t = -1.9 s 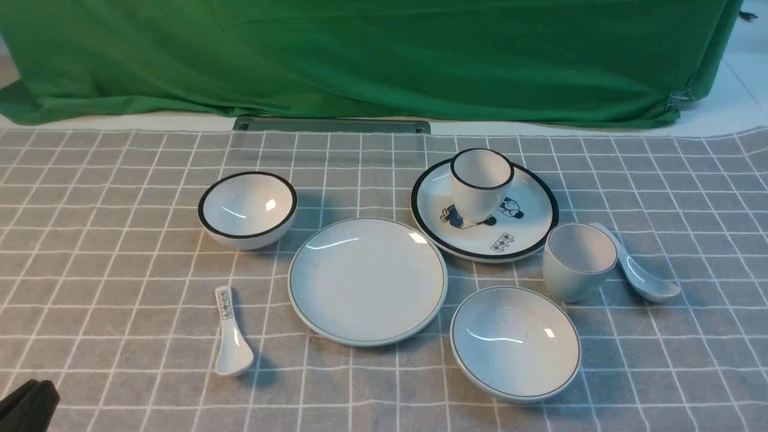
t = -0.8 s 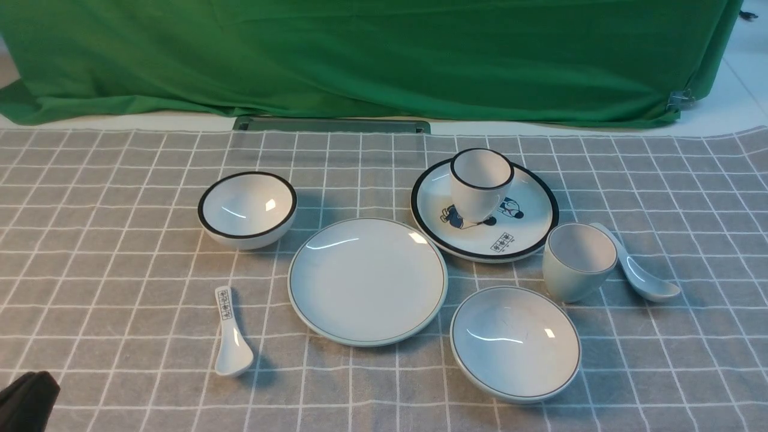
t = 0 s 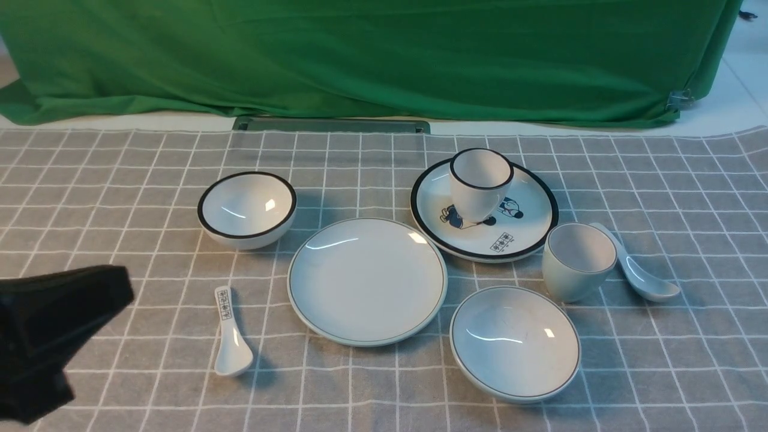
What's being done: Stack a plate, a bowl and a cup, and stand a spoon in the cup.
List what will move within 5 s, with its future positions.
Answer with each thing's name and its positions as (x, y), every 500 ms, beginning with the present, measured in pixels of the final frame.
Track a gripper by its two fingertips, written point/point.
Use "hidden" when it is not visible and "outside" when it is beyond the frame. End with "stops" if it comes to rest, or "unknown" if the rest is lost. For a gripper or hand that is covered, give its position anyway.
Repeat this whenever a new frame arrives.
pale bowl with thin rim: (515, 343) (515, 343) (515, 343) (515, 343) (515, 343) (506, 334) (462, 290) (382, 251) (373, 257) (368, 269) (367, 271)
robot's left gripper: (123, 287)/(125, 288) (251, 316)/(252, 317) (243, 302)/(244, 303) (241, 302)/(243, 303) (221, 297)/(223, 299) (221, 297)/(223, 299) (222, 298)/(223, 300) (191, 280)/(193, 282) (187, 279)/(189, 280) (188, 283)/(190, 284) (192, 294)/(194, 295)
robot's right gripper: outside outside outside (568, 342)/(580, 330) (455, 380)/(486, 344) (457, 384)/(473, 361) (409, 321)/(415, 313) (333, 277)/(338, 271) (326, 285)/(335, 274) (308, 293)/(339, 258) (472, 242)/(503, 200)

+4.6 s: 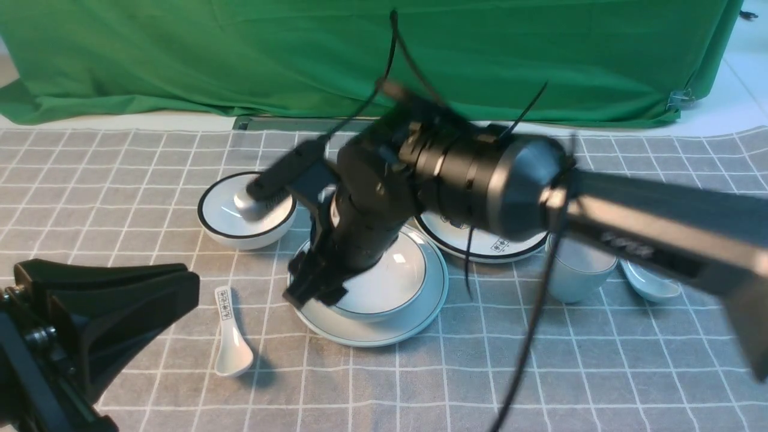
plain pale cup: (578, 262) (578, 262) (578, 262) (578, 262) (541, 241) (404, 226) (383, 247) (372, 252) (365, 258) stops
robot's left gripper: (189, 285)/(190, 287) (194, 295)/(195, 297) (193, 290)/(195, 292) (193, 290)/(195, 292) (191, 275)/(193, 277) (191, 249)/(193, 251) (192, 251)/(193, 253) (195, 259)/(197, 261) (200, 272)/(202, 274) (199, 271)/(201, 273) (194, 261)/(196, 263)
robot's right gripper: (303, 279)/(337, 244) (517, 253)/(549, 214) (538, 250)/(574, 226) (534, 276)/(556, 261) (487, 224)/(493, 220) (362, 245)/(367, 240) (346, 267)/(351, 262) (334, 263)/(347, 249) (367, 222)/(385, 202) (621, 235)/(646, 226) (600, 242)/(631, 235)

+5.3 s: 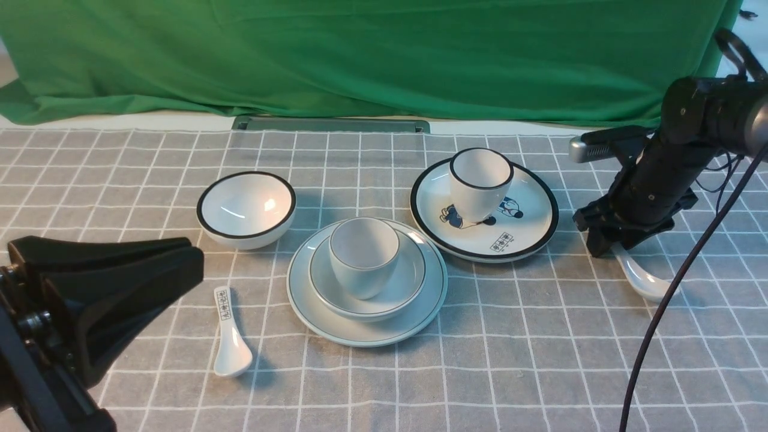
plain white spoon: (636, 265) (536, 229) (435, 193) (380, 186) (364, 198) (362, 210) (360, 221) stops
robot's left gripper: (194, 260)/(195, 262) (188, 262)/(190, 264) (188, 262)/(190, 264) (190, 266)/(191, 268) (190, 267)/(192, 269) (190, 267)/(192, 269) (173, 273)/(175, 275) (69, 340)/(71, 342) (125, 394)/(127, 396) (126, 397)/(128, 399) (128, 400)/(130, 402)
robot's right gripper: (592, 250)/(621, 242) (606, 254)/(618, 251) (438, 158)/(453, 151) (347, 137)/(363, 130) (344, 155)/(359, 149) (339, 172)/(362, 163) (392, 200)/(402, 193) (539, 330)/(542, 327) (554, 327)/(562, 320) outside outside

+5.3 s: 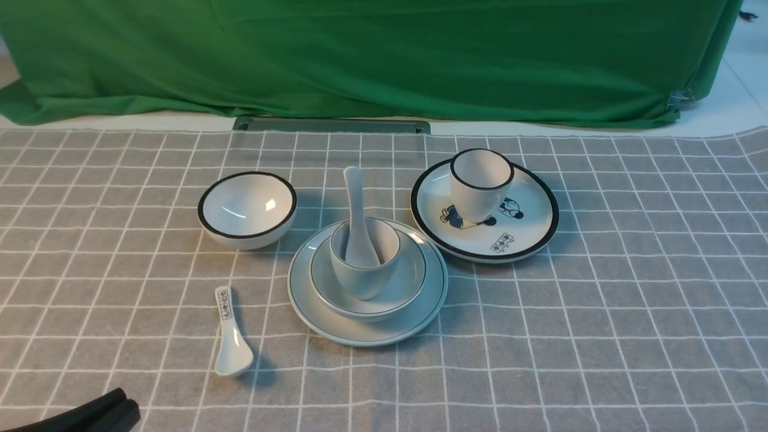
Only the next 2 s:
robot's left gripper: (130, 403)/(132, 405) (131, 404)/(132, 406) (17, 346)/(20, 347) (22, 389)/(25, 390) (22, 389)/(24, 389)

